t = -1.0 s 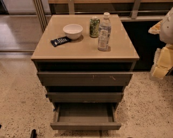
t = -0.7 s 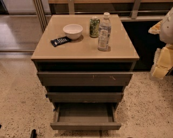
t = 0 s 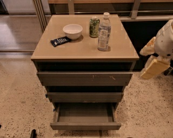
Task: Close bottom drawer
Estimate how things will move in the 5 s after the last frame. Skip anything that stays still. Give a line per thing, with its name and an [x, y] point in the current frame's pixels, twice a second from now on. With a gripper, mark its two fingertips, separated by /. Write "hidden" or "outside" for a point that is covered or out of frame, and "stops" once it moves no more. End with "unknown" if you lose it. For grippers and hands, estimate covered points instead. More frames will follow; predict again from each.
robot gripper with yellow fingers: [140, 53]/[141, 77] [131, 76]/[131, 85] [126, 85]/[126, 89] [124, 89]/[124, 93] [116, 100]/[116, 103] [111, 107]/[111, 110] [109, 110]/[108, 112] [106, 114]/[106, 116] [103, 117]/[103, 120] [102, 120]/[102, 124] [102, 122]/[102, 125]

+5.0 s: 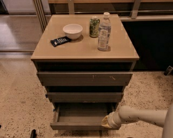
gray drawer: [86, 116] [86, 116] [86, 116] [86, 116] [86, 116] [86, 115] [86, 113] [86, 112] [86, 109] [86, 106] [86, 104]
robot gripper with yellow fingers: [102, 122]/[102, 125] [100, 126]/[100, 129] [100, 127]/[99, 130] [99, 127]/[99, 130] [98, 126]/[97, 129] [97, 125]/[97, 128] [96, 124]/[96, 127] [96, 121]/[96, 124] [96, 117]/[96, 119] [95, 113]/[95, 115] [93, 111]/[93, 112]

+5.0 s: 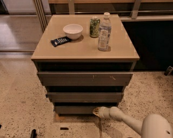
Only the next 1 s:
robot gripper with yellow fingers: [93, 111]/[93, 112] [93, 112]/[93, 114] [93, 115]/[93, 118]

